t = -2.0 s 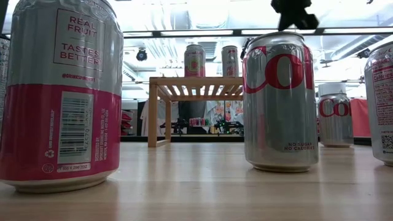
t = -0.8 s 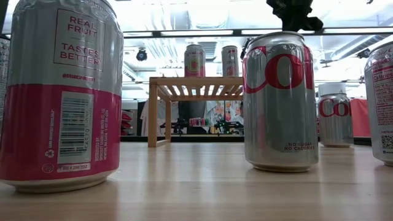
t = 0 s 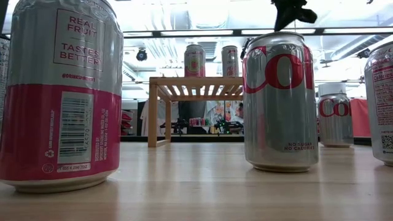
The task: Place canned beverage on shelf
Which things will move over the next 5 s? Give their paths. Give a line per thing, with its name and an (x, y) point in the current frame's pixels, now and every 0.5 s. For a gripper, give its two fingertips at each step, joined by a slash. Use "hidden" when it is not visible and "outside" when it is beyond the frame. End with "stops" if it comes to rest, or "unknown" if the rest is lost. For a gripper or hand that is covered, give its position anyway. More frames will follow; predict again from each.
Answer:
robot's right gripper: (275, 33)/(275, 33) (264, 42)/(264, 42) (264, 43)/(264, 43) (261, 47)/(261, 47) (261, 51)/(261, 51) (262, 50)/(262, 50) (280, 26)/(280, 27) (286, 25)/(286, 25) (292, 37)/(292, 37) (292, 31)/(292, 31) (291, 29)/(291, 29)

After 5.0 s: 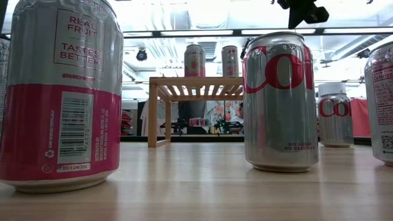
robot's right gripper: (291, 29)/(291, 29) (280, 36)/(280, 36) (271, 41)/(271, 41) (268, 51)/(268, 51) (272, 47)/(272, 47) (274, 44)/(274, 44) (275, 43)/(275, 43) (278, 42)/(278, 42) (280, 40)/(280, 40) (278, 38)/(278, 38) (284, 46)/(284, 46)

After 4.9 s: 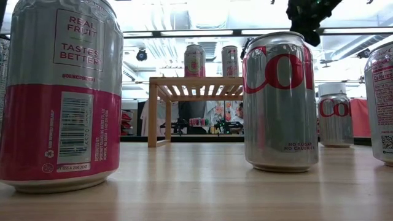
robot's right gripper: (283, 45)/(283, 45) (287, 46)/(287, 46) (291, 41)/(291, 41) (289, 42)/(289, 42) (284, 43)/(284, 43) (284, 41)/(284, 41) (280, 26)/(280, 26) (279, 19)/(279, 19) (279, 26)/(279, 26) (278, 34)/(278, 34) (267, 37)/(267, 37)

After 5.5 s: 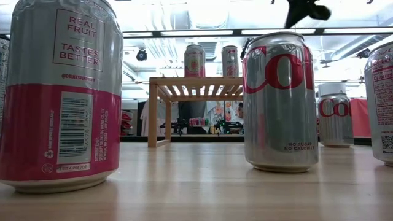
robot's right gripper: (286, 30)/(286, 30) (291, 33)/(291, 33) (289, 35)/(289, 35) (285, 33)/(285, 33) (279, 37)/(279, 37) (281, 42)/(281, 42) (283, 43)/(283, 43) (285, 42)/(285, 42) (284, 39)/(284, 39) (284, 38)/(284, 38) (289, 38)/(289, 38)

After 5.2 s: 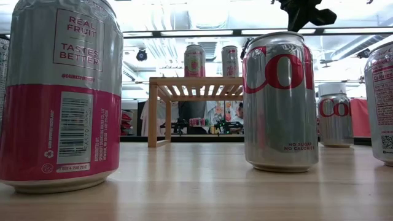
robot's left gripper: outside outside outside outside outside outside outside outside (254, 11)/(254, 11) stops
robot's right gripper: (289, 38)/(289, 38) (283, 35)/(283, 35) (278, 49)/(278, 49) (274, 48)/(274, 48) (282, 25)/(282, 25) (285, 13)/(285, 13) (285, 15)/(285, 15) outside (319, 30)/(319, 30) (302, 46)/(302, 46) (297, 49)/(297, 49)

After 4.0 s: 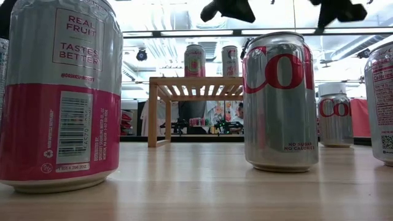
robot's left gripper: (254, 11)/(254, 11) (254, 11)/(254, 11) (254, 11)/(254, 11) (254, 11)/(254, 11) (257, 7)/(257, 7) (260, 2)/(260, 2) outside outside stops
robot's right gripper: (319, 30)/(319, 30) (302, 46)/(302, 46) (297, 49)/(297, 49) (303, 30)/(303, 30) (278, 31)/(278, 31) (280, 37)/(280, 37) (282, 42)/(282, 42) (283, 43)/(283, 43) (284, 39)/(284, 39) (277, 32)/(277, 32) (279, 42)/(279, 42)

